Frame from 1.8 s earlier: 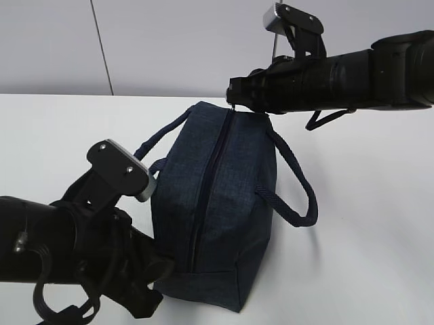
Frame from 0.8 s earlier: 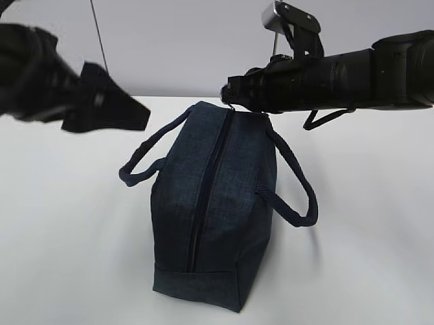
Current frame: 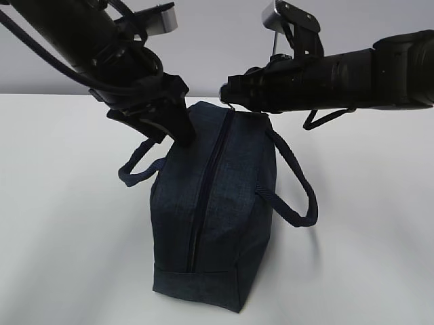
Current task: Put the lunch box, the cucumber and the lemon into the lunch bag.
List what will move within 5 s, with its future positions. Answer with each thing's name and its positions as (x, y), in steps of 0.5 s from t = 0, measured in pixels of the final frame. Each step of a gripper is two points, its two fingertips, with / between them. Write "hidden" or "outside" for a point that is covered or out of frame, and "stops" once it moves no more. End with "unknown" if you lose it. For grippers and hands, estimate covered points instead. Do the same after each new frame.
dark blue lunch bag: (214, 205) (212, 205) (206, 200) (199, 193) (189, 184) (183, 178) (186, 180) (189, 181) (187, 176) (185, 170) (182, 170)
robot's left gripper: (168, 136)/(190, 139) (180, 145)/(186, 146) (183, 147)/(183, 147) (177, 139)/(177, 139) (173, 131)/(173, 131) (174, 124)/(174, 124) (175, 122)/(175, 122) (177, 106)/(177, 106) (180, 94)/(180, 94) (179, 87)/(179, 87) (183, 80)/(183, 80)
robot's right gripper: (222, 96)/(222, 96) (221, 96)/(221, 96) (220, 93)/(220, 93) (227, 78)/(227, 78) (237, 77)/(237, 77) (240, 76)/(240, 76) (240, 76)/(240, 76) (241, 76)/(241, 76) (242, 75)/(242, 75) (240, 82)/(240, 82) (240, 82)/(240, 82)

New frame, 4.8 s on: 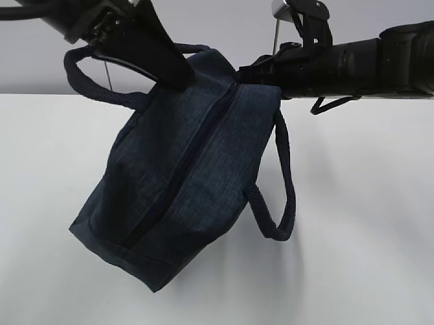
dark blue lunch bag: (184, 167) (180, 173) (177, 176) (183, 169) (206, 152) (213, 144) (219, 148) (215, 152) (203, 152) (198, 153) (191, 151)
robot's left gripper: (183, 81)/(183, 81) (177, 84)/(177, 84) (174, 91)/(174, 91) (171, 86)/(171, 86) (210, 64)/(210, 64) (222, 47)/(222, 47) (226, 78)/(226, 78) (210, 86)/(210, 86) (185, 96)/(185, 96) (169, 103)/(178, 101) (142, 103)/(163, 102)
robot's right gripper: (240, 82)/(240, 82) (239, 82)/(239, 82) (239, 83)/(250, 84) (264, 46)/(279, 49) outside outside outside outside outside outside outside

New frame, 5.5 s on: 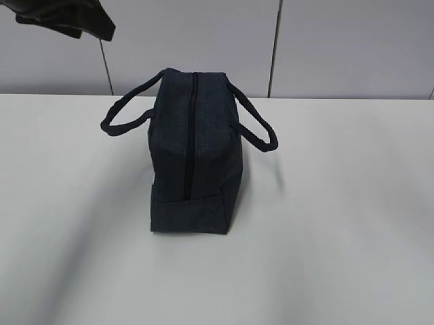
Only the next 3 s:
robot's left gripper: (85, 32)/(110, 33) outside outside stops

